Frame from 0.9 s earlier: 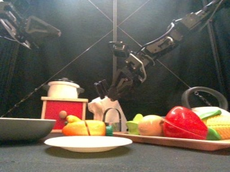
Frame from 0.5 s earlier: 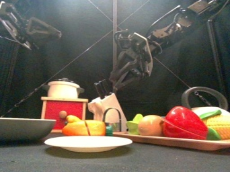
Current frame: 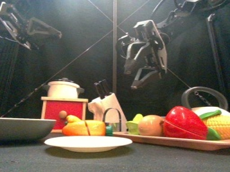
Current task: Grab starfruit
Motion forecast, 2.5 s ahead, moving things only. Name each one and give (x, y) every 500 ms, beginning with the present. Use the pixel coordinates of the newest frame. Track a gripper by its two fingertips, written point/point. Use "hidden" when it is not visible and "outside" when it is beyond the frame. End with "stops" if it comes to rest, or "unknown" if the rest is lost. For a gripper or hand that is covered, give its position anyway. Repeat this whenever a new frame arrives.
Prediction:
right gripper: (127, 73)/(134, 88) (144, 90)/(154, 99) (137, 102)/(150, 109) (134, 112)/(151, 118) (130, 123)/(151, 126) (128, 129)/(152, 131)

